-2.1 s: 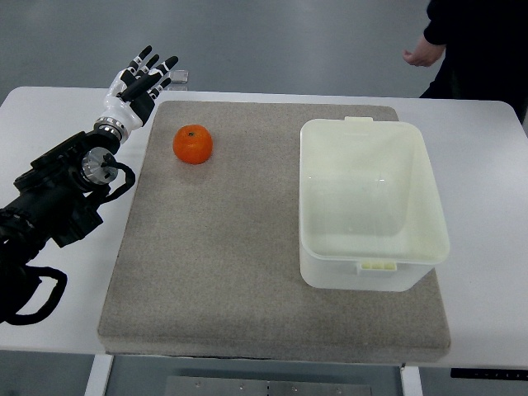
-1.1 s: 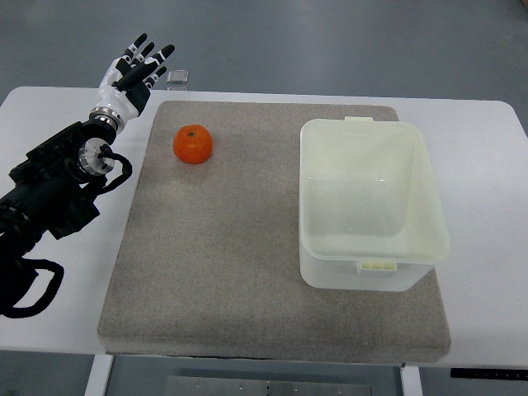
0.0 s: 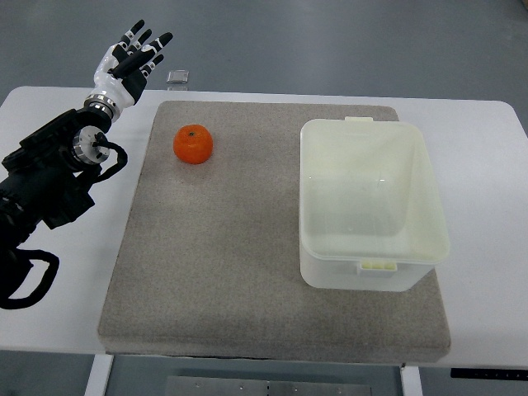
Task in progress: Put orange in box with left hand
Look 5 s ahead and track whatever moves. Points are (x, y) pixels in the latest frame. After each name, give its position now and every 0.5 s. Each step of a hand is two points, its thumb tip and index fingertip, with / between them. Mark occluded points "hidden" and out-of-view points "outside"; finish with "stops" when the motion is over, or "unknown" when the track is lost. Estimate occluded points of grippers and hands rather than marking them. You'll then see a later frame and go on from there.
orange: (193, 144) (193, 144) (193, 144) (193, 144) (193, 144) (193, 144) (193, 144) (190, 147) (186, 149) (179, 122) (196, 99)
left robot hand: (172, 35)/(143, 21) (193, 42)/(172, 6) (186, 89)/(197, 43) (171, 140)/(212, 94) (175, 151)/(218, 108) (179, 163)/(223, 122) (178, 168)/(222, 129) (178, 168)/(215, 136) (179, 168)/(208, 142) (175, 143)/(200, 115) (193, 121)/(219, 92)

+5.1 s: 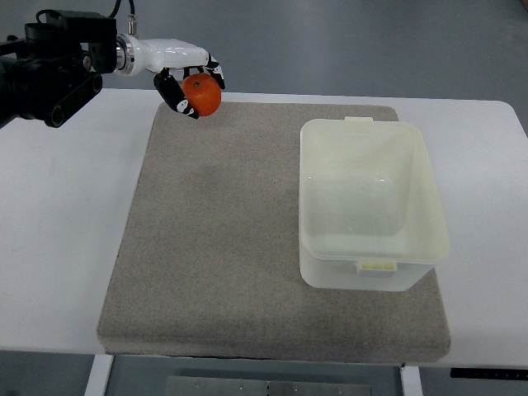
orange: (200, 95) (252, 64) (311, 74) (349, 94) (357, 127) (366, 161) (365, 172) (356, 202) (376, 203) (377, 217) (372, 224)
left robot hand: (197, 117)/(224, 87) (246, 90)/(277, 55) (300, 103)/(342, 67) (334, 123)/(382, 89) (341, 154)/(389, 127) (348, 185)/(396, 165) (346, 194)/(396, 174) (341, 199)/(414, 166) (331, 180)/(407, 138) (316, 138)/(383, 85) (278, 81)/(324, 32)

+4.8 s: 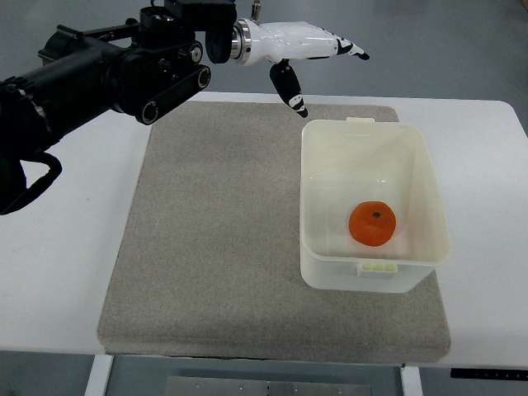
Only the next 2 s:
left robot hand: (306, 116)/(368, 58) (243, 37)/(267, 0) (204, 30)/(181, 0) (183, 37)/(153, 8) (154, 47)/(127, 27)

